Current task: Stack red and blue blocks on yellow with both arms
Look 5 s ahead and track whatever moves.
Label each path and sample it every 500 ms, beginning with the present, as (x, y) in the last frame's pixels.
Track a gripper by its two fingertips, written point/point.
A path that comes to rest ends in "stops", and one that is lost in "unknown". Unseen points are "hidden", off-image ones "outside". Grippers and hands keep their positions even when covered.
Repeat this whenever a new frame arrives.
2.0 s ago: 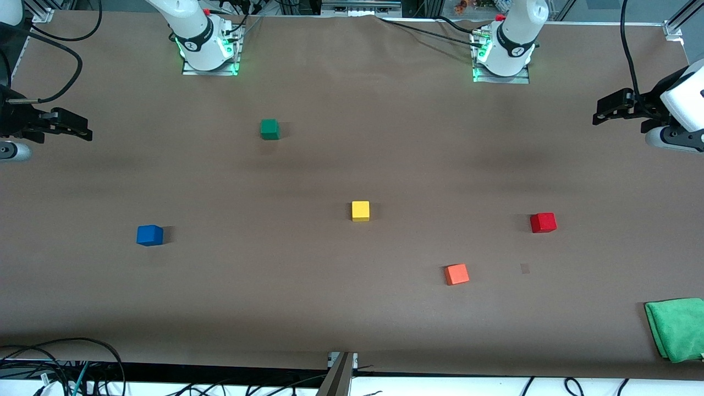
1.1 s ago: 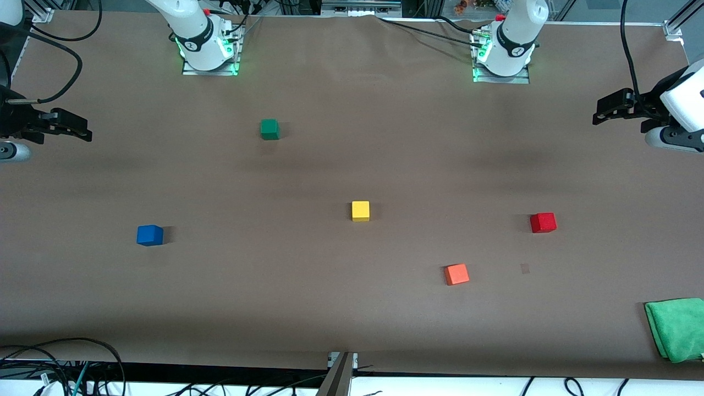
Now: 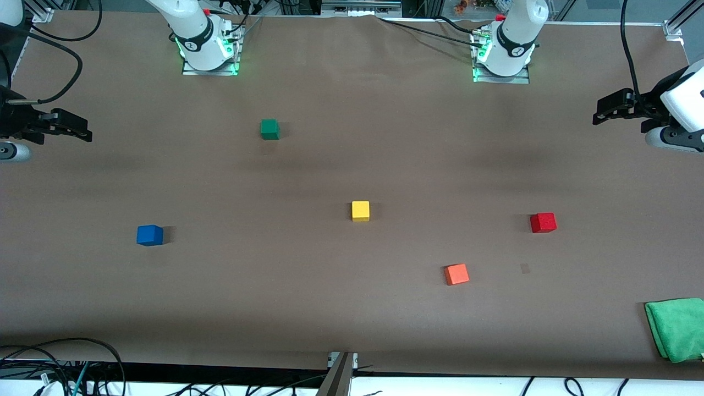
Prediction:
robot's left gripper: (595, 120)/(640, 127) (594, 122)/(638, 129) (594, 122)/(638, 129) (592, 125)/(635, 132) (571, 178)/(611, 184) (588, 199)/(626, 206) (565, 217)/(600, 224) (558, 226)/(592, 233) (546, 239)/(579, 245) (532, 231)/(562, 235) (528, 214)/(558, 219)

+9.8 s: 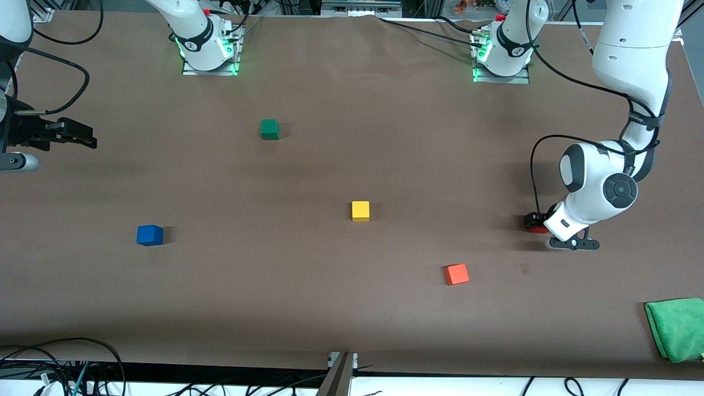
robot's left gripper: (528, 226)/(553, 227) (528, 224)/(555, 226) (530, 221)/(556, 222) (533, 221)/(553, 222) (534, 222)/(552, 223) (535, 224)/(552, 225) (532, 216)/(551, 216) (473, 208)/(491, 205) (430, 196)/(448, 190) (387, 187)/(403, 179) (365, 191)/(382, 183)
robot's right gripper: (50, 146)/(93, 144) (54, 151)/(97, 148) (54, 151)/(97, 148) (54, 151)/(97, 148) (54, 151)/(97, 148) (54, 151)/(97, 148) (55, 152)/(98, 150) (66, 169)/(107, 167) (87, 211)/(123, 210) (108, 230)/(141, 229) (117, 234)/(148, 234)

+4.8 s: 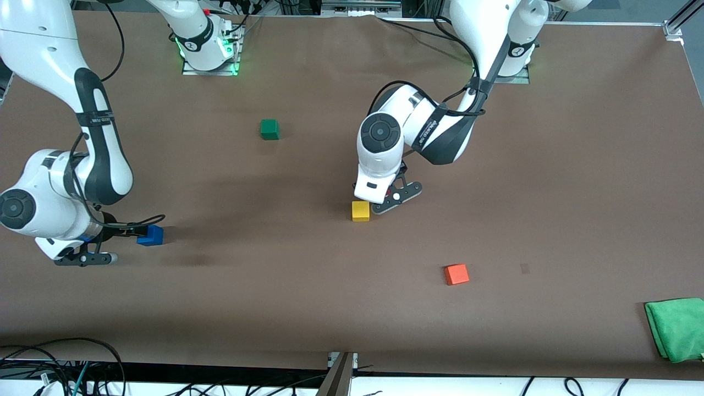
red block: hidden hidden (378, 187) hidden hidden (370, 205) stops
blue block: (150, 235) (150, 235) (150, 235) (150, 235) (150, 235) (150, 237) (148, 241) (142, 243) (137, 241) (133, 238) (151, 236)
robot's left gripper: (370, 191)/(386, 183) (369, 183)/(387, 179) (363, 188)/(381, 186) (358, 203)/(377, 201) (359, 206)/(377, 203) (354, 202)/(372, 200) (351, 202)/(369, 200) stops
robot's right gripper: (112, 233)/(143, 233) (121, 235)/(152, 235) (129, 236)/(158, 236) (137, 236)/(156, 236) (139, 237)/(156, 236) (140, 238)/(157, 238) (137, 242)/(155, 241) (131, 243)/(149, 242) (121, 242)/(139, 240) (117, 239)/(137, 237) (137, 239)/(157, 236)

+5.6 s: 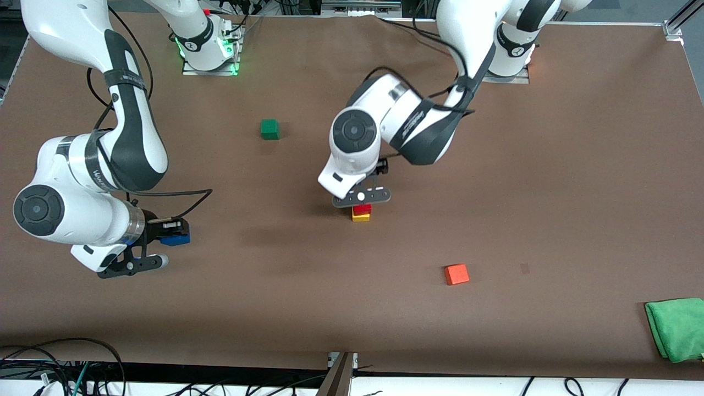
blue block: (175, 233) (201, 229) (245, 225) (290, 222) hidden hidden hidden hidden (360, 205) stops
robot's left gripper: (341, 177)/(372, 173) (449, 132)/(492, 133) (580, 140)/(625, 146) (589, 164)/(631, 168) (571, 151)/(611, 156) (560, 150)/(599, 154) (567, 148)/(608, 151) (572, 161)/(610, 161) (579, 150)/(620, 149) (597, 129)/(641, 128) (598, 132)/(641, 130)
robot's right gripper: (162, 236)/(183, 232) (188, 231)/(209, 229) (227, 227)/(248, 226) (286, 221)/(307, 221) (326, 212)/(346, 212) (342, 204)/(361, 203) (347, 203)/(366, 201) (351, 202)/(370, 200) (350, 203)/(368, 202) (343, 203)/(376, 200) (297, 200)/(333, 195)

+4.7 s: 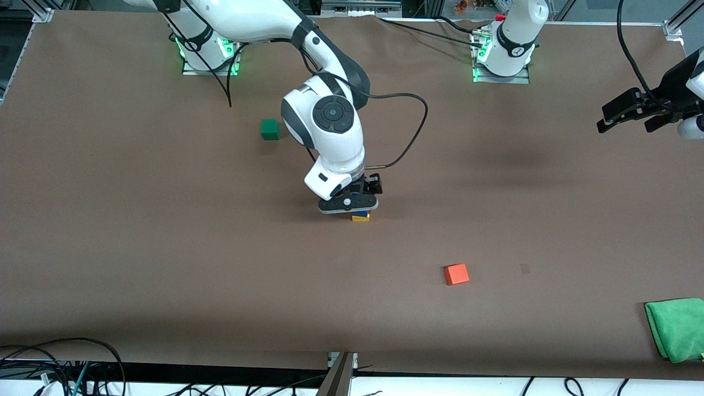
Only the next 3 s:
robot's left gripper: (599, 128)/(643, 128) (595, 134)/(638, 133) (590, 135)/(633, 135) (578, 134)/(622, 135) (574, 132)/(617, 133) (575, 128)/(618, 130) (578, 127)/(622, 132)
robot's right gripper: (336, 201)/(369, 198) (251, 201)/(289, 196) (149, 196)/(191, 191) (89, 169)/(134, 169) (47, 143)/(92, 147) (53, 130)/(97, 132) (55, 133)/(99, 131)

